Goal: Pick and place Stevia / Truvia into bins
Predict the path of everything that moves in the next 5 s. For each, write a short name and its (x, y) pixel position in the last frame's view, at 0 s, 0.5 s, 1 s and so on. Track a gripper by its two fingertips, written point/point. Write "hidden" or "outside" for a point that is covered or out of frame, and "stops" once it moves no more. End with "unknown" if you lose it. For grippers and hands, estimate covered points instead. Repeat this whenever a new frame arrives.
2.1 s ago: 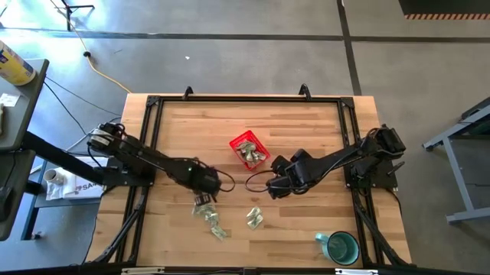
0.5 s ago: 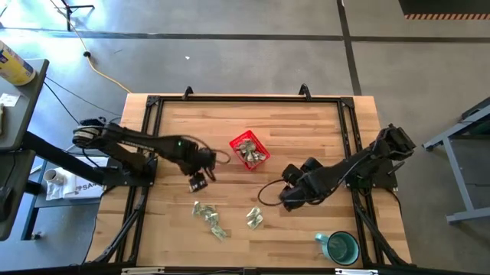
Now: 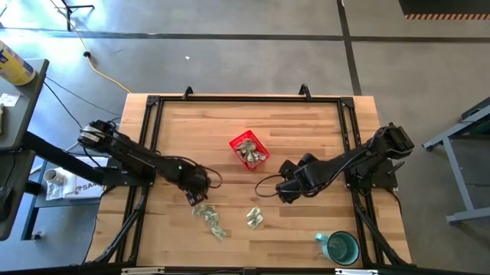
sweetener packet: (253, 213) (253, 213) (253, 213) (253, 213) (253, 213) (250, 209) (245, 186) (246, 152) stops
sweetener packet: (255, 222) (255, 222) (255, 222) (255, 222) (255, 222) (252, 216) (248, 204) (245, 196) stops
robot's left gripper: (190, 182)/(196, 192) (208, 176)/(208, 177) (246, 148)/(247, 151) (213, 164)/(218, 178) (195, 192)/(199, 200) (184, 205)/(188, 211) (184, 207)/(189, 213) (192, 208)/(197, 212) (200, 194)/(203, 198) (219, 174)/(219, 174) (236, 147)/(239, 152)
robot's right gripper: (288, 181)/(297, 169) (289, 183)/(299, 171) (291, 193)/(302, 182) (269, 221)/(267, 204) (265, 229)/(261, 217) (257, 222)/(255, 214) (248, 195)/(248, 195) (252, 157)/(253, 155) (256, 185)/(258, 173) (262, 196)/(265, 184) (253, 210)/(253, 197)

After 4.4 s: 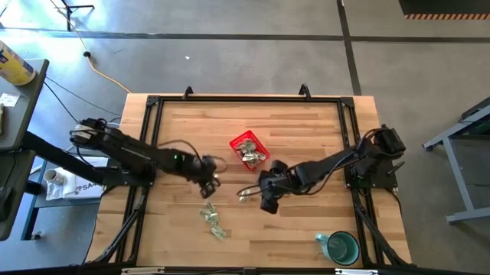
sweetener packet: (211, 209) (211, 209) (211, 209) (211, 209) (211, 209) (211, 209) (211, 211) hidden (247, 148) stops
sweetener packet: (245, 196) (245, 196) (245, 196) (249, 194) (248, 165) (247, 148) (248, 150) (248, 150) hidden hidden hidden
robot's left gripper: (212, 181)/(212, 181) (239, 148)/(241, 151) (205, 168)/(209, 178) (193, 186)/(196, 192) (197, 191)/(200, 196) (204, 192)/(207, 198) (211, 199)/(209, 210) (219, 183)/(219, 183) (245, 134)/(246, 141) (203, 179)/(202, 190) (204, 205)/(202, 214)
robot's right gripper: (260, 195)/(264, 183) (258, 208)/(258, 195) (242, 201)/(242, 189) (250, 197)/(250, 191) (255, 180)/(255, 179) (251, 161)/(255, 154) (261, 182)/(266, 167) (263, 196)/(271, 181) (266, 199)/(275, 186) (266, 197)/(271, 181) (261, 194)/(263, 177)

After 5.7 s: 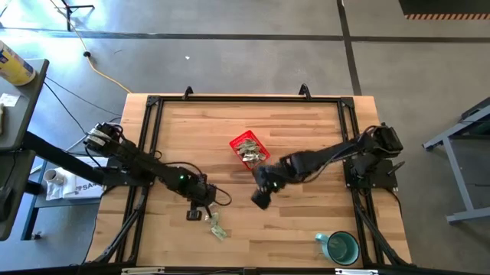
sweetener packet: (207, 213) hidden hidden (250, 156) stops
robot's left gripper: (205, 202)/(205, 203) (210, 191)/(210, 191) (232, 160)/(232, 160) (243, 148)/(243, 148) (239, 149)/(240, 149) (239, 149)/(239, 149) (239, 149)/(239, 149) (239, 149)/(239, 149) (239, 151)/(239, 151) (241, 150)/(241, 151) (241, 145)/(244, 154)
robot's right gripper: (256, 199)/(264, 187) (265, 197)/(261, 183) (285, 181)/(277, 168) (293, 172)/(287, 158) (300, 180)/(299, 167) (307, 173)/(304, 160) (310, 171)/(306, 158) (309, 170)/(306, 157) (307, 162)/(308, 146) (308, 169)/(306, 152) (308, 169)/(306, 152)

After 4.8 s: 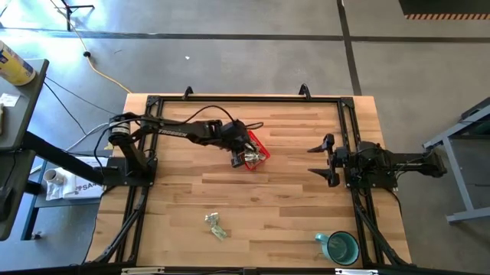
sweetener packet: (212, 218) (212, 218) (212, 218) hidden hidden hidden hidden (210, 192) (210, 192) hidden hidden
robot's left gripper: (246, 147)/(246, 150) (215, 169)/(215, 182) (212, 212)/(209, 224) (212, 211)/(211, 221) (209, 195)/(209, 198) (210, 183)/(210, 189) (206, 180)/(210, 189) (209, 183)/(213, 188) (230, 166)/(230, 166) (228, 146)/(234, 156) (205, 184)/(210, 196)

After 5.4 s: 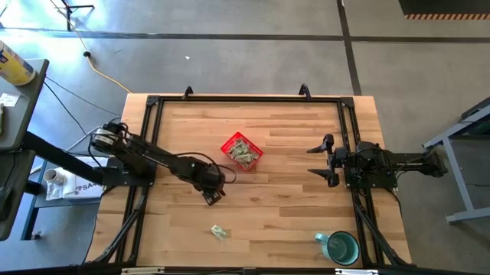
sweetener packet: (219, 232) (219, 232) (219, 232) (219, 232) (219, 232) (225, 224) (234, 209) (242, 193) (243, 167) (244, 158) (244, 158)
robot's left gripper: (207, 185)/(213, 193) (212, 176)/(213, 177) (241, 142)/(243, 146) (230, 154)/(232, 167) (216, 197)/(208, 206) (220, 217)/(211, 228) (222, 227)/(216, 234) (246, 182)/(246, 183) (243, 146)/(243, 149) (223, 154)/(225, 166) (211, 167)/(210, 180)

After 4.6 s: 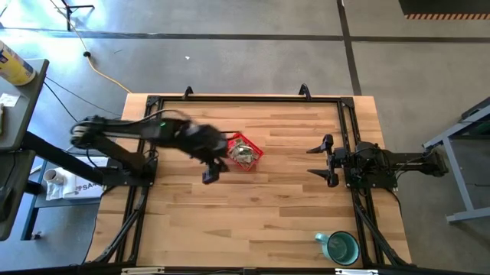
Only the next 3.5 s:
robot's left gripper: (228, 154)/(229, 167) (205, 166)/(203, 179) (183, 142)/(185, 154) (184, 136)/(189, 145) (186, 140)/(190, 150) stops

